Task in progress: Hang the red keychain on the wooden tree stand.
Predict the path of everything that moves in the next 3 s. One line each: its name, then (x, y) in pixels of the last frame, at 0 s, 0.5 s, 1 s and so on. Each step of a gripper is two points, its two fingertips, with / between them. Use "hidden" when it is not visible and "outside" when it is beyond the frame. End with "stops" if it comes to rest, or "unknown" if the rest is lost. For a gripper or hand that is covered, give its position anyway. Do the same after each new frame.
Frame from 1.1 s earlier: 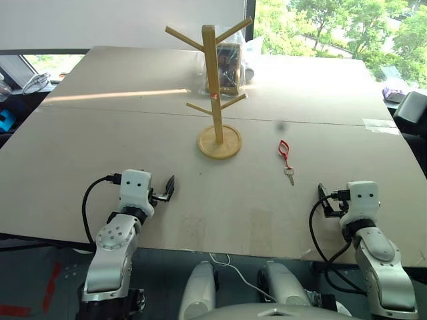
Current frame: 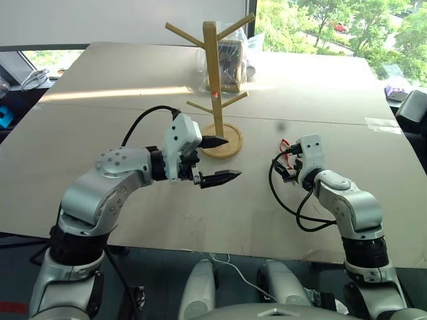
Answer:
red keychain with key: (287, 161) (284, 153) (280, 143) (242, 113) (228, 111) (223, 110) (214, 106)
left gripper: (242, 173)/(229, 141) (231, 163)/(216, 133) (220, 153)/(202, 126) (195, 117)/(171, 102) (183, 118)/(159, 105) (188, 116)/(164, 102) (191, 113)/(167, 99)
right gripper: (273, 161)/(300, 151) (276, 152)/(292, 146) (279, 143)/(284, 139) (244, 108)/(247, 104) (231, 107)/(235, 102) (225, 111)/(229, 105) (219, 123)/(234, 105)

